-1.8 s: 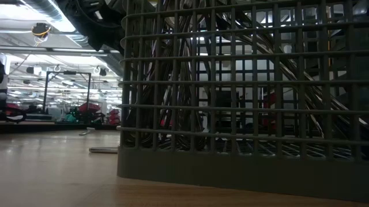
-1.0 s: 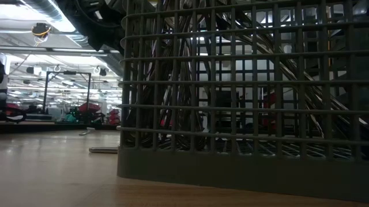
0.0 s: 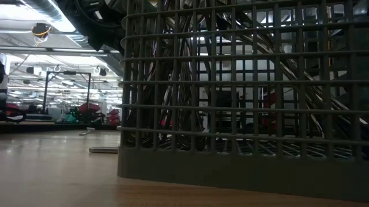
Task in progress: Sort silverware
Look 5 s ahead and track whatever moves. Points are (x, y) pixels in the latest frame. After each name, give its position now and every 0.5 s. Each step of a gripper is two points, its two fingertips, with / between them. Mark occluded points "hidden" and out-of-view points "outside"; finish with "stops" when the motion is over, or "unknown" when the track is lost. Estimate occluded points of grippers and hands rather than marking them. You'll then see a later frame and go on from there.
robot's left gripper: (182, 68)/(181, 61) (182, 68)/(181, 61) (182, 68)/(181, 61) (178, 78)/(178, 71) (176, 85)/(175, 80) (143, 103)/(135, 97) (164, 116)/(158, 112) (163, 135)/(159, 133) (160, 140)/(156, 141) (147, 149)/(142, 150) (144, 150)/(143, 150)
robot's right gripper: outside outside outside outside outside outside (238, 3)/(236, 6) (237, 2)/(235, 4) stops

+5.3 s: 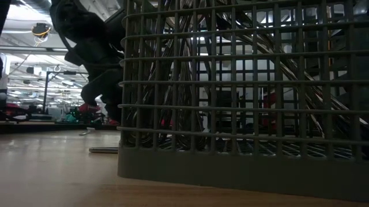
robot's left gripper: (149, 146)/(148, 146) (153, 120)/(153, 120) (153, 120)/(153, 120) (162, 115)/(162, 115) (178, 103)/(178, 103) (192, 83)/(192, 83) (201, 70)/(201, 70) (201, 70)/(201, 70) (201, 70)/(201, 70) (197, 63)/(198, 61) (176, 53)/(175, 49)
robot's right gripper: outside/(235, 2) outside/(236, 2) outside/(236, 2) outside/(236, 2) (236, 7)/(231, 13) (240, 13)/(231, 21) (241, 28)/(232, 36) (247, 40)/(238, 48) (247, 44)/(245, 46) (252, 45)/(252, 45) (265, 5)/(264, 5)

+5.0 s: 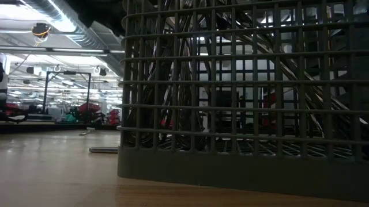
robot's left gripper: (176, 53)/(175, 49) (181, 41)/(181, 37) (192, 8)/(192, 1) outside outside outside outside outside outside outside outside
robot's right gripper: (265, 5)/(264, 5) outside outside outside outside outside outside outside outside outside outside

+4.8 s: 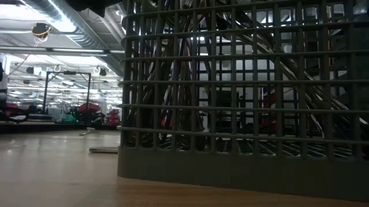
robot's right gripper: outside outside outside outside outside outside outside outside (241, 9)/(242, 6) (245, 24)/(245, 22) (245, 30)/(245, 27)

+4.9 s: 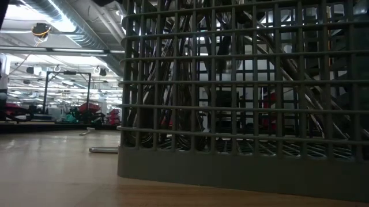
metal spoon: (230, 38) (230, 42) (247, 73) (258, 92) stops
robot's left gripper: outside outside outside outside outside (159, 66)/(157, 63) (154, 98)/(152, 97) (175, 118)/(175, 118) (171, 128)/(171, 128) (172, 128)/(172, 128) (168, 133)/(168, 133)
robot's right gripper: (245, 29)/(245, 27) (246, 31)/(246, 29) (246, 31)/(246, 29) (258, 32)/(256, 33) (249, 29)/(246, 30) (219, 35)/(217, 37) (209, 71)/(207, 72) (215, 81)/(213, 82) (205, 95)/(202, 94) (201, 114)/(200, 112) (202, 119)/(200, 117)

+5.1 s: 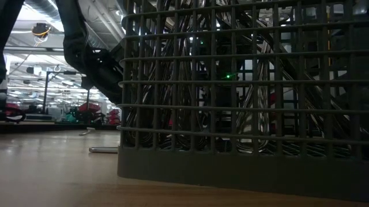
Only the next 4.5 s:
robot's left gripper: (167, 133)/(167, 133) (166, 132)/(167, 133) (166, 132)/(167, 133) (166, 132)/(167, 133) (169, 129)/(170, 130) (171, 126)/(172, 126) (168, 130)/(168, 131) (170, 128)/(169, 130) (169, 130)/(168, 131) (167, 136)/(166, 137)
robot's right gripper: (202, 119)/(200, 117) (201, 119)/(199, 116) (195, 115)/(194, 113) (190, 131)/(189, 128) (196, 137)/(195, 135) (197, 138)/(197, 137) (194, 137)/(194, 137) (193, 136)/(193, 136) (189, 134)/(189, 134) (188, 134)/(187, 134)

